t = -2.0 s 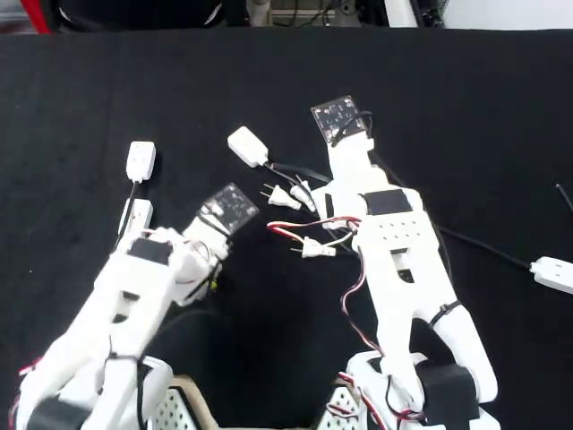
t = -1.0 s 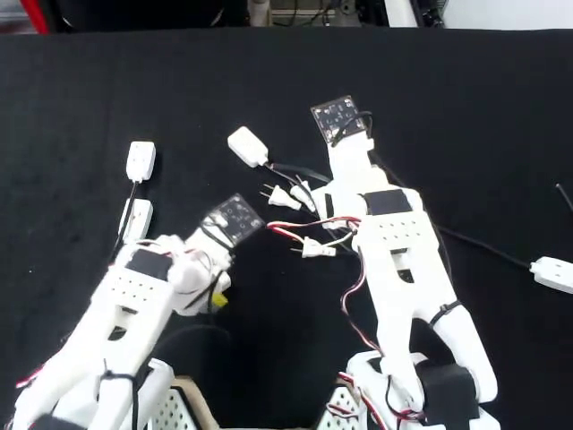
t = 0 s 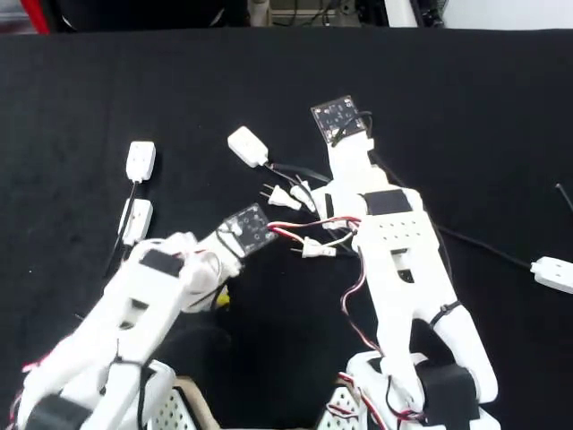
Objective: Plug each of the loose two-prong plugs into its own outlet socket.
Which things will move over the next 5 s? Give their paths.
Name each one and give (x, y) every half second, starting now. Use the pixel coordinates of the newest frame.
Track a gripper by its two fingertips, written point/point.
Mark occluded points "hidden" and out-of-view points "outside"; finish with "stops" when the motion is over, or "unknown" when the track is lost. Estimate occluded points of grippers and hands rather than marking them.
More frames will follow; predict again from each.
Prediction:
white outlet socket with black cord: (206, 287) (205, 282) (206, 277) (208, 271) (208, 266) (205, 266) (210, 274) (211, 280) (201, 267) (203, 268) (210, 277)
left gripper: (225, 298)/(201, 272) (218, 286)/(199, 268) (223, 282)/(203, 263) (227, 276)/(206, 257) (224, 269)/(206, 251) (222, 276)/(202, 252) (228, 289)/(205, 259) (234, 289)/(207, 264) (220, 272)/(198, 252) (216, 275)/(197, 254) (222, 284)/(203, 262)

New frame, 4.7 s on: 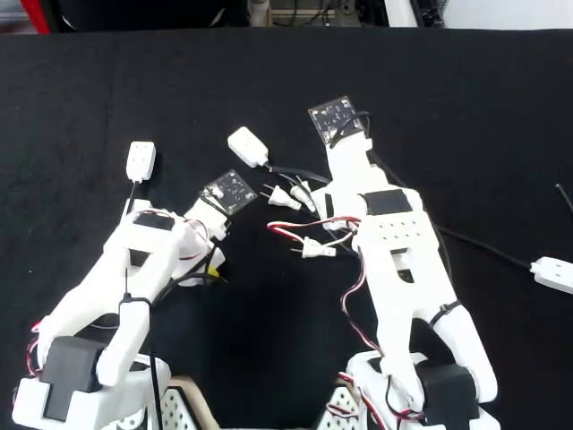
white outlet socket with black cord: (203, 268) (214, 283) (214, 283) (213, 282) (212, 282) (210, 283) (209, 284) (210, 285) (215, 279) (211, 274) (212, 297)
left gripper: (216, 275)/(197, 254) (226, 289)/(207, 268) (223, 291)/(206, 269) (227, 289)/(206, 267) (227, 288)/(206, 267) (225, 287)/(206, 268) (225, 288)/(206, 269) (232, 291)/(211, 270) (237, 280)/(217, 261) (231, 274)/(210, 256) (237, 303)/(213, 280)

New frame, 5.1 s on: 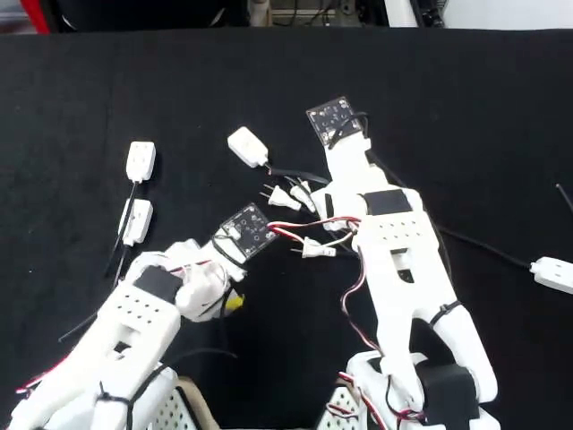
white outlet socket with black cord: (213, 297) (216, 282) (206, 287) (208, 297) (222, 299) (225, 299) (225, 299) (224, 299) (224, 298) (226, 295) (228, 292)
white two-prong plug with black cord: (343, 193) (343, 193) (343, 193) (346, 192) (346, 192) (346, 192) (346, 192) (346, 192) (346, 192) (353, 191) (359, 191)
left gripper: (240, 302)/(216, 279) (231, 290)/(210, 267) (221, 293)/(201, 272) (226, 307)/(207, 284) (238, 306)/(217, 284) (241, 309)/(218, 284) (243, 310)/(218, 284) (243, 307)/(220, 283) (244, 303)/(221, 282) (244, 302)/(223, 279) (245, 300)/(225, 277)
right gripper: (342, 204)/(355, 195) (342, 204)/(355, 195) (342, 204)/(355, 195) (344, 204)/(358, 195) (345, 203)/(359, 194) (345, 203)/(359, 194) (345, 203)/(359, 194) (345, 203)/(359, 194) (345, 203)/(359, 194) (351, 202)/(365, 194) (357, 202)/(372, 194)

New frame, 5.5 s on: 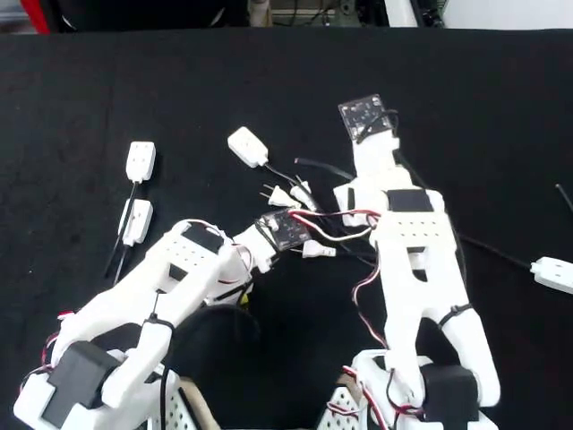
white outlet socket with black cord: (230, 288) (218, 273) (235, 289) (235, 293) (235, 297) (232, 299) (224, 294) (243, 288) (262, 282) (276, 275) (274, 263)
white two-prong plug with black cord: (365, 190) (365, 190) (365, 190) (365, 190) (365, 190) (365, 190) (368, 189) (384, 184) (399, 179) (412, 176) (411, 176)
left gripper: (245, 299)/(227, 274) (234, 280)/(215, 258) (219, 274)/(202, 254) (232, 285)/(213, 265) (245, 297)/(223, 275) (251, 304)/(229, 282) (237, 297)/(220, 278) (256, 294)/(238, 273) (275, 291)/(257, 267) (288, 284)/(270, 260) (275, 269)/(260, 247)
right gripper: (363, 201)/(378, 193) (363, 201)/(378, 193) (363, 201)/(378, 193) (363, 201)/(378, 193) (363, 201)/(378, 193) (363, 201)/(378, 193) (366, 200)/(381, 193) (381, 195)/(396, 189) (396, 190)/(412, 185) (408, 186)/(424, 182) (407, 186)/(423, 182)

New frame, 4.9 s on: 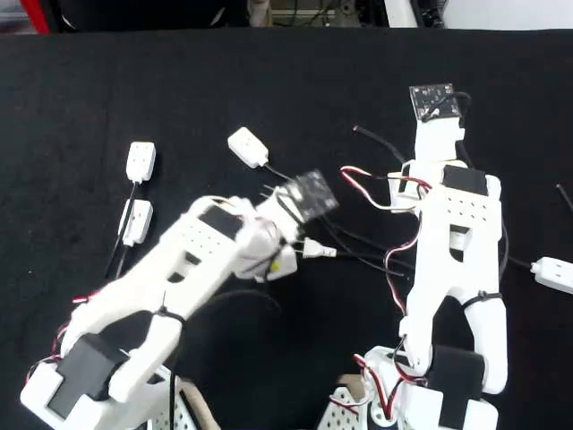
white outlet socket with black cord: (275, 265) (268, 256) (266, 253) (266, 253) (266, 253) (266, 253) (264, 254) (264, 254) (264, 254) (260, 258) (251, 266)
white two-prong plug with black cord: (412, 176) (407, 176) (359, 204) (312, 224) (305, 225) (310, 221) (287, 231) (286, 220) (289, 226) (284, 233) (270, 241)
left gripper: (278, 267)/(263, 246) (263, 277)/(245, 251) (211, 273)/(195, 256) (167, 269)/(153, 261) (158, 271)/(145, 265) stops
right gripper: (408, 186)/(424, 182) (403, 187)/(419, 182) (355, 215)/(371, 210) (308, 233)/(324, 229) (300, 235)/(316, 232) (304, 230)/(320, 228) (282, 240)/(298, 237) (280, 230)/(296, 228) (283, 235)/(299, 234) (277, 242)/(293, 240) (264, 250)/(280, 246)

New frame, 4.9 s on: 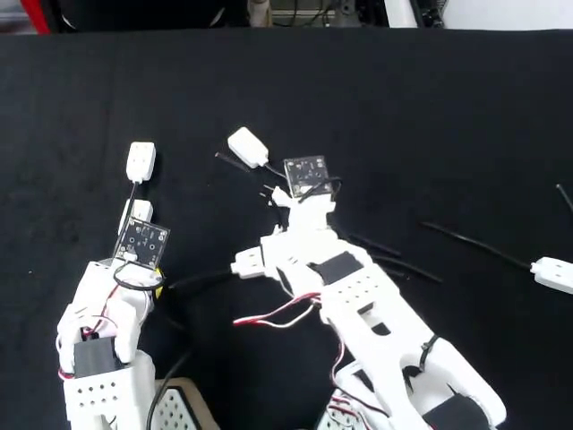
white outlet socket with black cord: (256, 262) (241, 276) (236, 289) (246, 295) (258, 299) (308, 299) (415, 296) (442, 304) stops
white two-prong plug with black cord: (278, 238) (257, 248) (251, 263) (263, 270) (279, 275) (338, 270) (462, 250) (533, 271) (494, 283) (458, 290) (459, 292)
right gripper: (271, 247)/(287, 245) (251, 258)/(267, 254) (247, 273)/(262, 267) (260, 280)/(275, 273) (277, 285)/(292, 277) (336, 279)/(351, 273) (458, 257)/(475, 256) (529, 277)/(545, 280) (492, 289)/(508, 290) (456, 297)/(473, 295) (457, 298)/(474, 297)

